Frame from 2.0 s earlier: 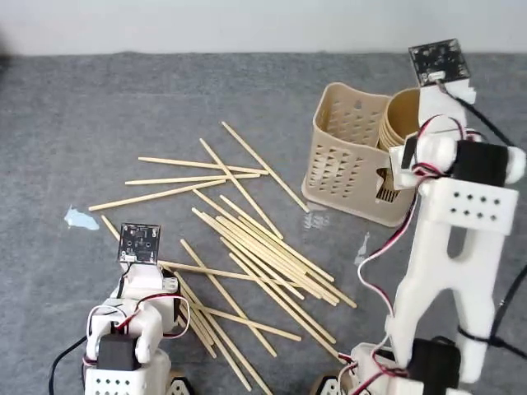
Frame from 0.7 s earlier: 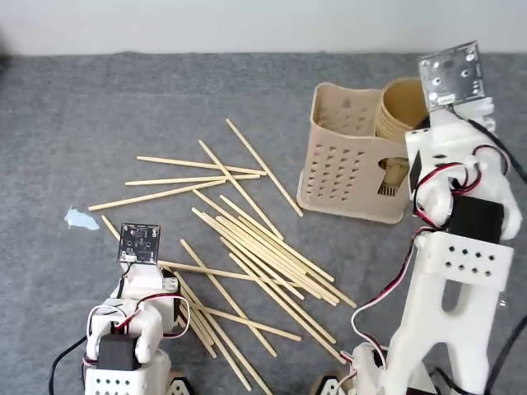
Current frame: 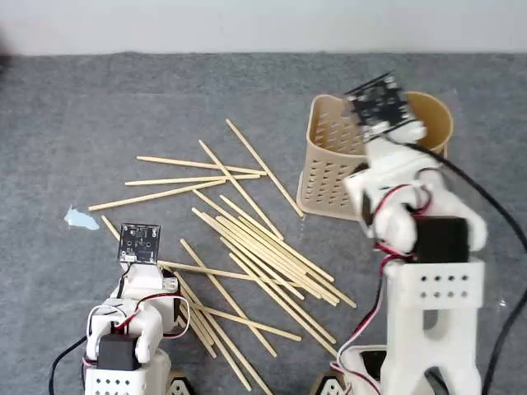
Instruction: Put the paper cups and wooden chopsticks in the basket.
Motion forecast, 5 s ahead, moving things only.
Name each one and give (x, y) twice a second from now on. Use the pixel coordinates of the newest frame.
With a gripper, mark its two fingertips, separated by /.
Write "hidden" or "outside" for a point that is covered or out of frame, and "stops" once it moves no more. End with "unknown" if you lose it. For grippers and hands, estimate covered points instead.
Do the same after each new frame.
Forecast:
wooden chopstick: (241, 189) (241, 189) (241, 187) (222, 202) (214, 216) (219, 223) (223, 221) (226, 214) (229, 207) (223, 187) (207, 145)
wooden chopstick: (249, 231) (249, 231) (249, 231) (247, 233) (245, 237) (245, 239) (246, 241) (251, 236) (254, 230) (249, 212) (236, 179)
wooden chopstick: (261, 255) (261, 255) (261, 255) (260, 256) (258, 259) (257, 261) (254, 265) stops
wooden chopstick: (248, 253) (248, 253) (248, 253) (247, 255) (245, 257) (244, 258) (240, 262) stops
right gripper: (359, 167)/(380, 160) (268, 206)/(287, 194) (253, 232)/(272, 218) (251, 240)/(268, 225) (254, 245)/(269, 229) (257, 248)/(270, 234) (259, 252)/(268, 242) (259, 249)/(267, 241) (260, 242)/(267, 235) (255, 225)/(261, 219) (246, 195)/(253, 188)

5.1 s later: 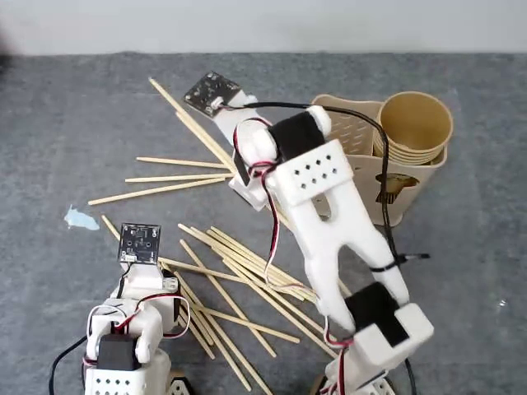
wooden chopstick: (204, 137) (177, 89) (291, 78) (348, 91) (337, 78) (352, 86) (339, 113) (327, 140) stops
wooden chopstick: (234, 172) (200, 123) (305, 109) (355, 115) (341, 99) (351, 100) (341, 120) (331, 140) stops
right gripper: (244, 188)/(251, 182) (222, 155)/(231, 148) (294, 102)/(311, 95) (343, 107)/(361, 103) (329, 82)/(343, 81) (344, 109)/(359, 107) (316, 121)/(344, 114) (287, 133)/(329, 122) (251, 212)/(282, 196) (240, 244)/(263, 225) (243, 240)/(261, 225)

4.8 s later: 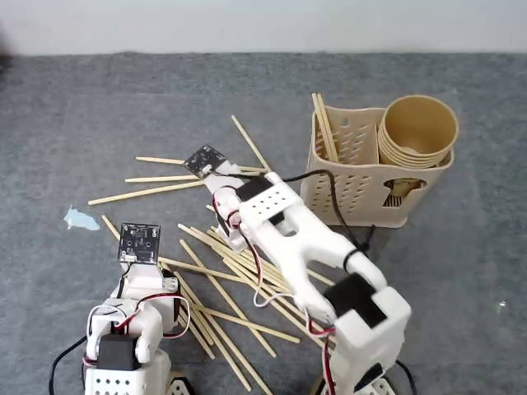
wooden chopstick: (271, 236) (271, 236) (261, 222) (244, 171) (244, 111) (328, 53) (371, 37) (372, 58) (369, 83) (363, 115) (358, 122)
wooden chopstick: (290, 260) (288, 254) (281, 247) (272, 207) (271, 153) (339, 89) (367, 71) (367, 96) (365, 124) (360, 156) (355, 161)
right gripper: (240, 242)/(261, 225) (247, 237)/(260, 225) (247, 218)/(255, 211) (233, 167)/(239, 161) (235, 107)/(247, 100) (314, 31)/(330, 27) (363, 6)/(378, 5) (365, 29)/(381, 28) (363, 55)/(379, 55) (353, 89)/(368, 89) (347, 98)/(361, 98)

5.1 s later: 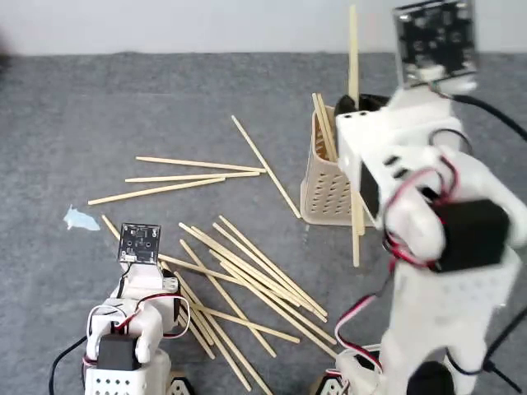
wooden chopstick: (357, 120) (343, 107) (371, 45) (340, 116) (332, 133) (330, 136) stops
wooden chopstick: (354, 159) (342, 138) (365, 66) (341, 129) (333, 144) (329, 146) stops
wooden chopstick: (273, 266) (273, 266) (273, 266) (273, 266) (273, 266) (273, 266) (273, 266) (273, 266) (271, 267) (295, 224) (295, 224)
wooden chopstick: (269, 272) (269, 272) (269, 272) (269, 272) (269, 272) (269, 272) (269, 272) (268, 272) (267, 273) (262, 250) (270, 206)
wooden chopstick: (252, 268) (252, 268) (252, 268) (252, 268) (252, 268) (252, 268) (252, 269) (251, 270) (250, 271) (257, 265) (264, 259)
wooden chopstick: (281, 313) (281, 313) (281, 313) (281, 313) (281, 313) (281, 313) (281, 313) (280, 314) (279, 315) (273, 322) (273, 322)
wooden chopstick: (230, 318) (230, 318) (230, 318) (230, 318) (230, 318) (230, 318) (230, 318) (230, 318) (230, 318) (217, 334) (184, 363)
right gripper: (347, 96)/(361, 96) (336, 92)/(350, 92) (370, 10)/(386, 11) (359, 54)/(384, 53) (315, 122)/(342, 115) (264, 195)/(289, 182) (234, 243)/(258, 226) (236, 250)/(258, 234) (242, 257)/(255, 246) (236, 228)/(244, 222) (237, 175)/(248, 167)

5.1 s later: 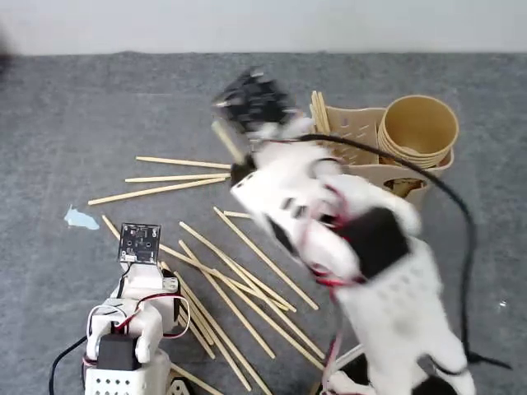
wooden chopstick: (272, 197) (315, 140) (357, 82) (344, 136) (341, 135) (339, 135) stops
wooden chopstick: (266, 258) (266, 258) (266, 258) (266, 258) (266, 258) (266, 258) (266, 258) (265, 259) (262, 261) (254, 255) (236, 214)
wooden chopstick: (238, 267) (238, 267) (238, 267) (238, 267) (238, 267) (238, 267) (238, 267) (239, 266) (244, 261) (245, 252) (230, 212)
wooden chopstick: (269, 304) (269, 304) (269, 304) (269, 304) (269, 304) (269, 304) (269, 304) (270, 303) (272, 299) (268, 294) (239, 266)
wooden chopstick: (227, 299) (227, 299) (227, 299) (227, 299) (227, 299) (227, 299) (227, 299) (224, 301) (224, 301) (222, 303) (210, 312)
right gripper: (237, 165)/(249, 156) (292, 107)/(304, 102) (347, 49)/(360, 48) (348, 69)/(386, 59) (306, 139)/(340, 125) (264, 208)/(293, 191) (221, 277)/(246, 257) (232, 282)/(253, 262) (243, 271)/(256, 259) (245, 258)/(253, 251) (230, 219)/(239, 212)

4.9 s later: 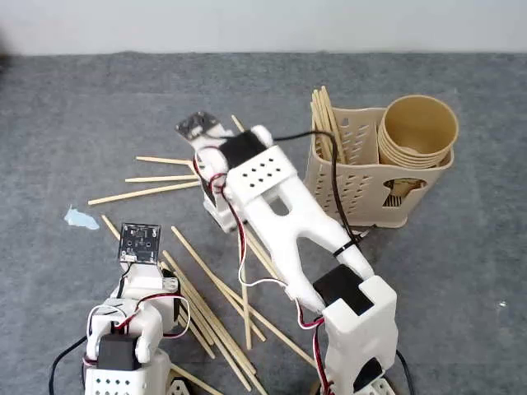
wooden chopstick: (241, 226) (217, 167) (212, 108) (273, 78) (339, 93) (359, 97) (359, 107) (354, 80) (344, 103) (336, 132) (337, 132)
wooden chopstick: (235, 224) (212, 164) (204, 102) (268, 74) (334, 89) (352, 93) (352, 103) (348, 75) (340, 101) (332, 132) (332, 132)
wooden chopstick: (245, 277) (215, 222) (202, 222) stops
right gripper: (236, 231)/(244, 225) (210, 168)/(220, 162) (206, 116)/(219, 110) (260, 73)/(280, 66) (328, 91)/(349, 87) (346, 94)/(366, 91) (346, 109)/(365, 107) (342, 74)/(361, 73) (337, 79)/(365, 77) (315, 102)/(352, 97) (241, 156)/(276, 143)

